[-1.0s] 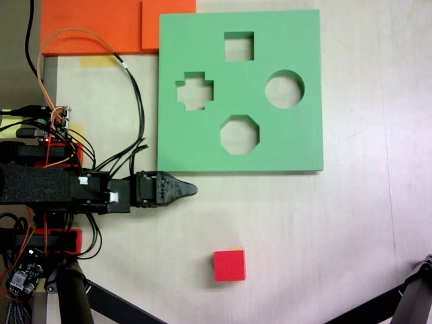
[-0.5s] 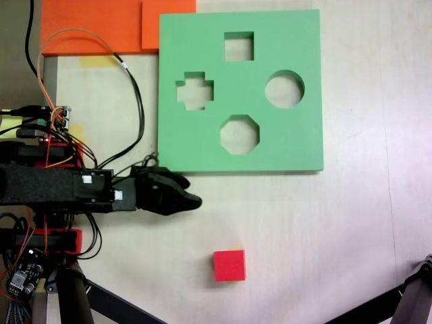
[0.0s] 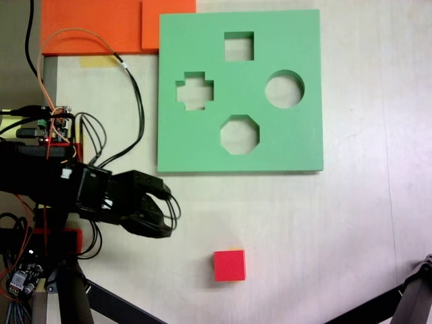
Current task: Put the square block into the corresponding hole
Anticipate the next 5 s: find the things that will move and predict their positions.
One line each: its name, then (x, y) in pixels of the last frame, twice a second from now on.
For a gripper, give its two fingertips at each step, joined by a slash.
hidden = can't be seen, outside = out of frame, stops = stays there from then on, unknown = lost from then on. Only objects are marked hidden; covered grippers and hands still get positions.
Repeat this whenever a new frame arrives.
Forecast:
red square block: (229, 265) (229, 265) (229, 265) (229, 265) (229, 258) (219, 252) (226, 141) (238, 67) (237, 48) (237, 40) (240, 41)
gripper: (172, 235)/(172, 210) (190, 294)/(188, 253) (216, 291)/(212, 246) (227, 293)/(224, 250) (227, 277)/(227, 248) (214, 268)/(214, 243) (209, 156)/(210, 129) (239, 80)/(238, 55) (237, 66)/(234, 42) (237, 58)/(235, 34) (241, 67)/(239, 34)

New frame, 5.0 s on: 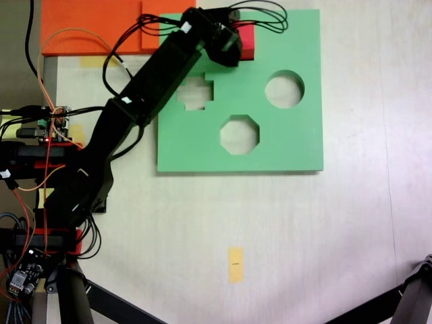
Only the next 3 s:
gripper: (241, 67)/(239, 34) (235, 63)/(220, 26) (235, 143)/(203, 125) (211, 204)/(185, 199) (194, 200)/(176, 199) (194, 200)/(176, 198) unknown

